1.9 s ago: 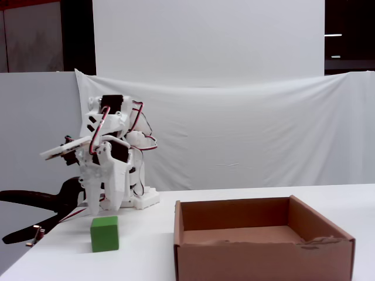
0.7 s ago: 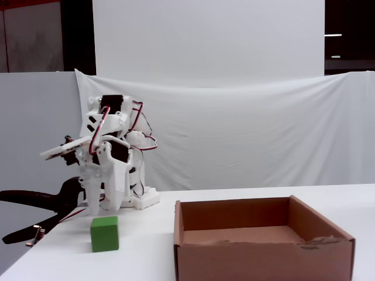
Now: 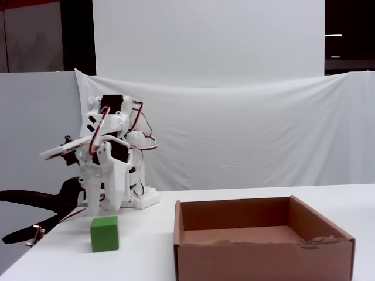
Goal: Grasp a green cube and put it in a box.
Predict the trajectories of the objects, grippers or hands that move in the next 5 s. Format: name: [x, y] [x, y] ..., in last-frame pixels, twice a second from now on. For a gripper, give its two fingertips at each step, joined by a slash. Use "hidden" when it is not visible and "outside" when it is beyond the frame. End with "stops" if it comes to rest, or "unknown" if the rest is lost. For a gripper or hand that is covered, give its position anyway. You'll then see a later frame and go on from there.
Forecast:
white robot gripper: [95, 214]/[115, 210] [94, 216]/[116, 212] [86, 209]/[116, 207] [81, 209]/[119, 207] [82, 218]/[123, 215] [83, 224]/[126, 221] [84, 229]/[128, 226] [87, 232]/[131, 229] [88, 234]/[130, 232] [88, 234]/[126, 233] [88, 235]/[125, 235]

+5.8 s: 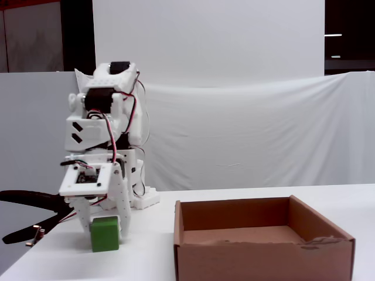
green cube: [105, 234] [106, 231] [107, 228] [133, 187] [182, 168] [205, 184] [221, 207] [229, 223] [230, 227] stops
white robot gripper: [88, 236]/[124, 237] [91, 233]/[125, 233] [94, 231]/[125, 229] [118, 200]/[152, 186] [167, 175]/[196, 163] [190, 190]/[219, 179] [206, 213]/[233, 201] [214, 230]/[239, 217] [206, 216]/[233, 206] [137, 188]/[169, 181] [95, 186]/[127, 180]

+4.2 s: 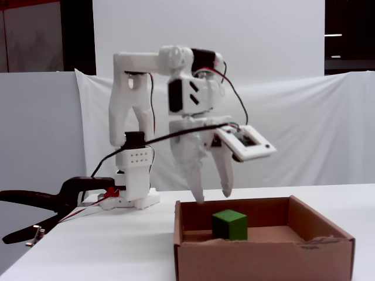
white robot gripper: [200, 203]/[227, 196] [95, 179]/[130, 172] [95, 191]/[125, 185] [95, 203]/[121, 199] [95, 215]/[116, 212] stops

